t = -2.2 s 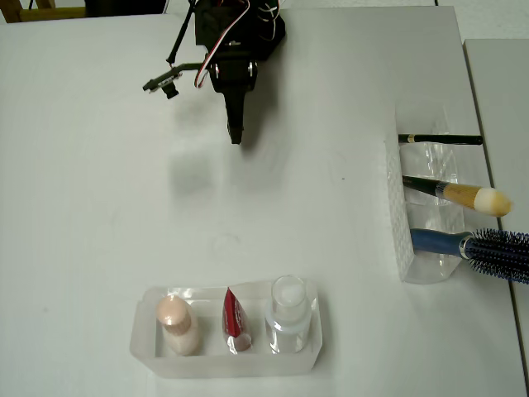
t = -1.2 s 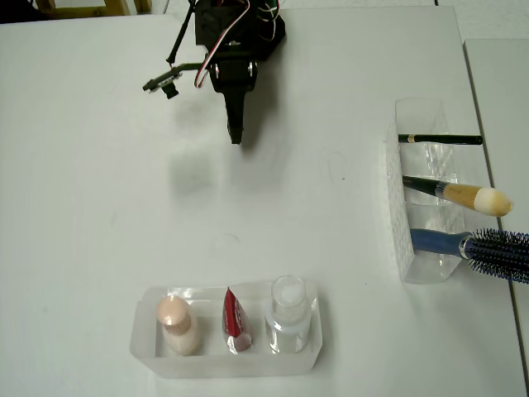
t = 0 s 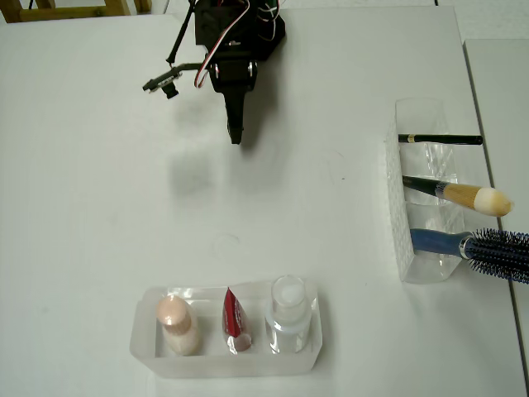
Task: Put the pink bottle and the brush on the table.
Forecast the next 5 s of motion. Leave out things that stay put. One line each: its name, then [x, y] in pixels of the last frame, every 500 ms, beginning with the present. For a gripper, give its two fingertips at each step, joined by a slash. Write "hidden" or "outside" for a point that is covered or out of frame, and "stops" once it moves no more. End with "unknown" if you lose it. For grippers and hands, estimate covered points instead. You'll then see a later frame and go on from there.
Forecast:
gripper: [234, 143]/[234, 143] [234, 143]/[234, 143] [234, 143]/[234, 143] [234, 143]/[234, 143] [234, 143]/[234, 143] [228, 137]/[228, 137] [215, 127]/[215, 127] [201, 131]/[201, 131] [182, 155]/[182, 155] [177, 187]/[177, 187] [172, 210]/[173, 210]

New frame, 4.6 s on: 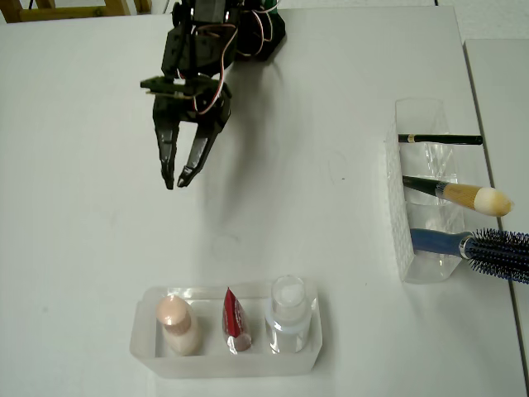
gripper: [176, 192]/[176, 192] [171, 217]/[172, 217] [165, 245]/[189, 248] [160, 270]/[208, 277] [155, 296]/[207, 303] [135, 309]/[195, 321] [130, 325]/[197, 339] [131, 340]/[193, 352] [132, 347]/[184, 357] [151, 352]/[194, 358] [147, 350]/[178, 355]

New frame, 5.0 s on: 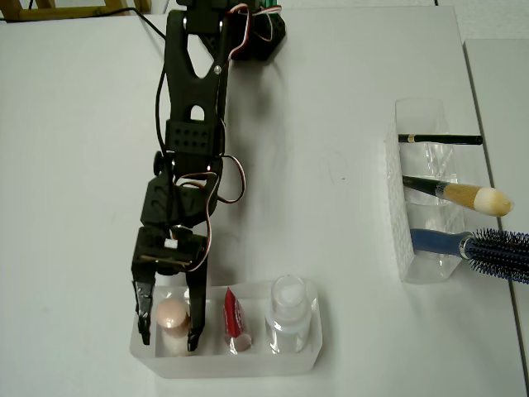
pink nail polish bottle: [174, 328] [169, 327] [166, 313] [164, 298] [162, 259] [162, 212] [155, 165] [109, 125] [83, 101] [70, 91] [59, 87]
gripper: [147, 350]/[180, 356] [151, 349]/[168, 352] [149, 345]/[165, 347] [142, 325]/[159, 328] [142, 288]/[160, 290] [150, 238]/[168, 240] [132, 179]/[149, 182] [82, 140]/[96, 147] [46, 102]/[57, 112] [33, 85]/[41, 95] [22, 73]/[28, 83]

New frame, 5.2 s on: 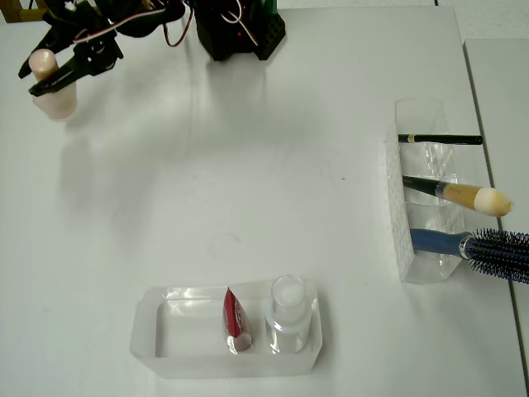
pink nail polish bottle: [54, 85] [65, 100] [73, 104] stops
gripper: [19, 76]/[25, 87] [31, 93]/[37, 102] [36, 95]/[42, 105] [36, 95]/[42, 105] [38, 98]/[44, 108] [41, 101]/[54, 122] [45, 98]/[75, 146] [43, 87]/[83, 148] [33, 81]/[75, 147] [15, 83]/[59, 147] [22, 117]/[67, 160]

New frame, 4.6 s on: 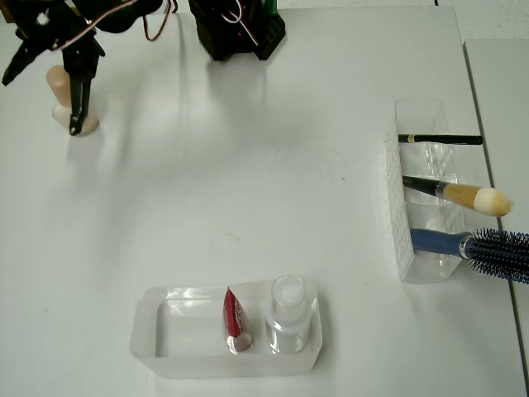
makeup brush with cream tip and dark handle: [459, 195] [459, 195] [459, 195] [459, 195] [459, 195] [459, 195] [459, 195] [459, 195] [459, 195] [459, 192] [460, 177]
gripper: [9, 82]/[51, 144] [29, 124]/[77, 164] [144, 171]/[219, 185] [273, 190]/[339, 175] [382, 202]/[434, 173] [429, 221]/[472, 190] [462, 222]/[497, 193] [476, 219]/[500, 198] [478, 219]/[493, 206] [478, 218]/[485, 211] [472, 210]/[478, 205]

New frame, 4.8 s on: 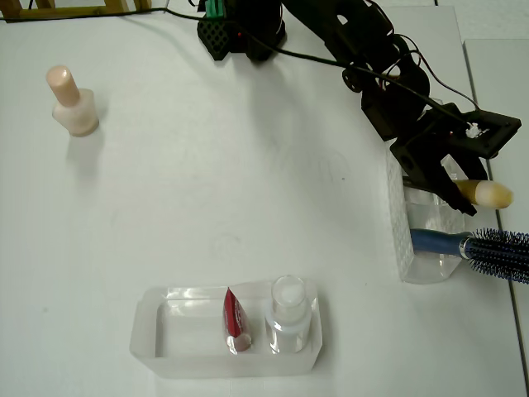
makeup brush with cream tip and dark handle: [460, 190] [460, 158] [460, 126] [406, 110] [316, 104] [226, 99] hidden hidden hidden hidden hidden
gripper: [474, 218]/[481, 212] [471, 196]/[476, 191] [486, 148]/[489, 145] [464, 107]/[468, 104] [328, 132]/[333, 130] [215, 137]/[220, 136] [154, 127]/[158, 127] [101, 138]/[105, 139] [108, 135]/[112, 135] [109, 139]/[112, 140] [122, 143]/[125, 143]

